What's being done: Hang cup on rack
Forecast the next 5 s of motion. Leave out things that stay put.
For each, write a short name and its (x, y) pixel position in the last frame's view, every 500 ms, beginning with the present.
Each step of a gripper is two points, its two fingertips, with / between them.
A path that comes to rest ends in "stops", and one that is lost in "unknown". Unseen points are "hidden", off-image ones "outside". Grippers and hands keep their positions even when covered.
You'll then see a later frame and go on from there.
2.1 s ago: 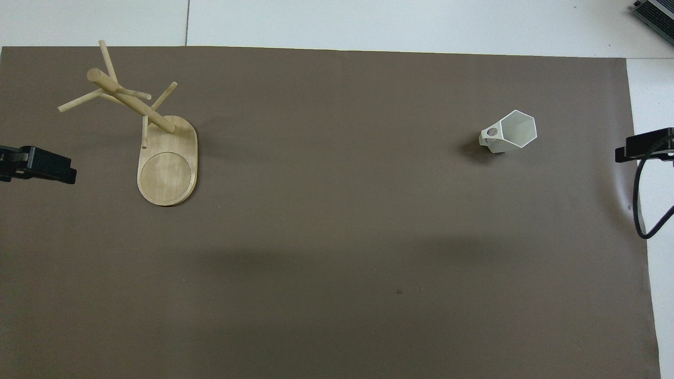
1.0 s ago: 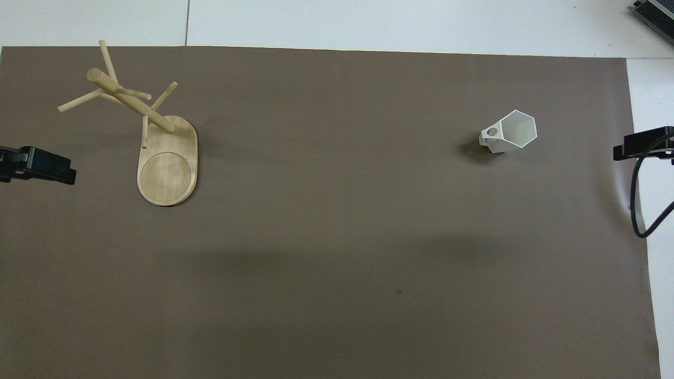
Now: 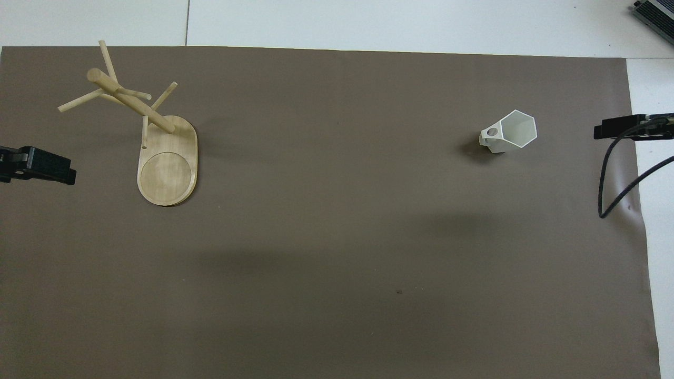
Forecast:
white faceted cup: (510, 132) (510, 132) (510, 132) (510, 132) (510, 132) (510, 132) (510, 131) (516, 128) (537, 126) (558, 144) (558, 173)
right gripper: (602, 127)/(594, 133) (553, 125)/(548, 129) (527, 125)/(525, 130) (516, 129)/(517, 135) (515, 131)/(515, 136) (519, 130)/(516, 135) (522, 130)/(519, 133) (530, 125)/(527, 128) (557, 119)/(553, 123) (583, 137)/(578, 141) (585, 168)/(581, 169)

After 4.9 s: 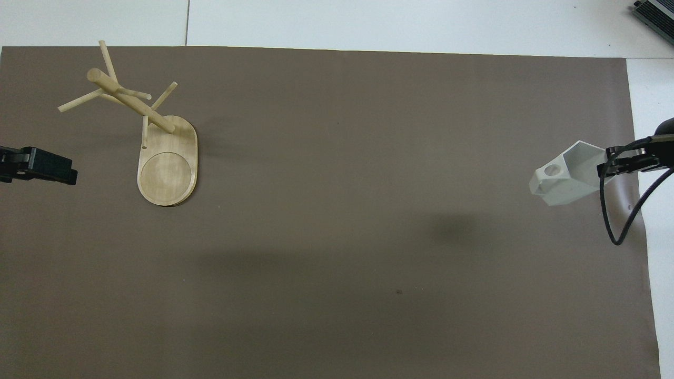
white faceted cup: (571, 174) (499, 167) (427, 145) (334, 130) (266, 141) (219, 143) stops
left gripper: (76, 178)/(77, 176) (81, 177)/(82, 175) (95, 174)/(97, 173) (127, 168)/(128, 169) (145, 190)/(154, 182) (169, 205)/(153, 153) (170, 204)/(166, 146) (183, 188)/(177, 132) (191, 181)/(183, 122) (199, 180)/(192, 121) (206, 181)/(198, 122)
right gripper: (598, 168)/(593, 171) (524, 165)/(522, 164) (453, 146)/(452, 145) (363, 137)/(364, 135) (295, 151)/(296, 149) (246, 157)/(249, 154) stops

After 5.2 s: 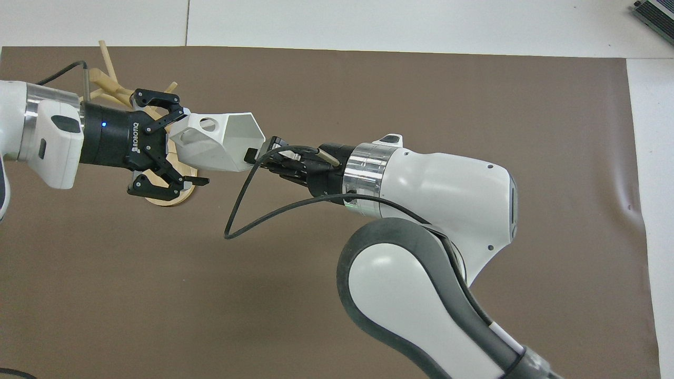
white faceted cup: (218, 142) (216, 142) (214, 142) (211, 142) (198, 141) (178, 131) (176, 122) (173, 121) (168, 112) (168, 109) (168, 106)
left gripper: (209, 181)/(201, 122) (207, 178)/(197, 122) (204, 175)/(192, 121) (203, 175)/(189, 121) (190, 174)/(175, 121) (172, 165)/(153, 120) (177, 156)/(151, 122) (177, 154)/(149, 128) (177, 144)/(147, 123) (180, 139)/(151, 123) (183, 133)/(155, 121)
right gripper: (245, 155)/(247, 152) (244, 155)/(246, 152) (241, 154)/(245, 151) (236, 148)/(246, 145) (238, 140)/(250, 137) (265, 130)/(275, 129) (324, 117)/(332, 118) (384, 124)/(391, 128) (457, 139)/(462, 145) (538, 145)/(544, 149) (570, 157)/(577, 156)

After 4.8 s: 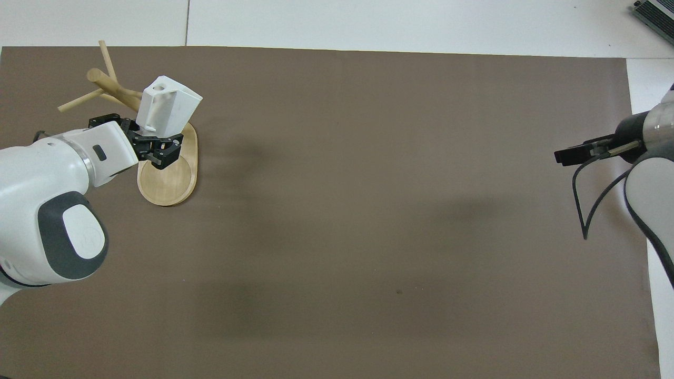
white faceted cup: (168, 107) (168, 104) (165, 103) (162, 104) (156, 105) stops
left gripper: (181, 136)/(153, 122) (185, 131)/(157, 120) (182, 128)/(156, 119) (182, 129)/(157, 121) (177, 131)/(153, 123) (176, 133)/(153, 127) (174, 135)/(155, 129) (171, 136)/(158, 131) (166, 134)/(165, 132) (128, 142)/(134, 142) (85, 152)/(91, 154)
right gripper: (555, 156)/(561, 158) (588, 158)/(596, 154) (602, 166)/(613, 159) (605, 172)/(617, 164) (601, 171)/(612, 165) (595, 168)/(606, 162) (593, 168)/(604, 162) stops

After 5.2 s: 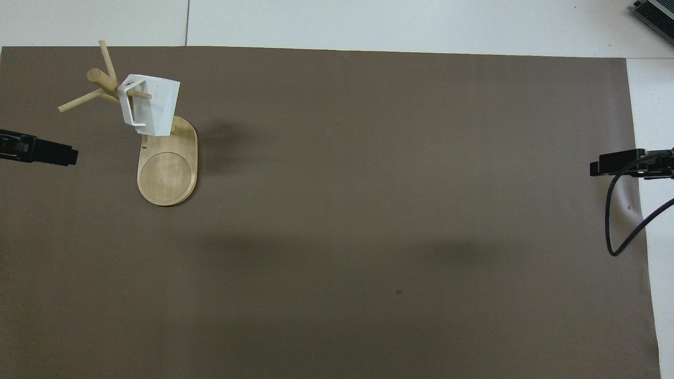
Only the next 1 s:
left gripper: (72, 155)/(78, 157) (70, 167)/(74, 170) (67, 172)/(72, 175)

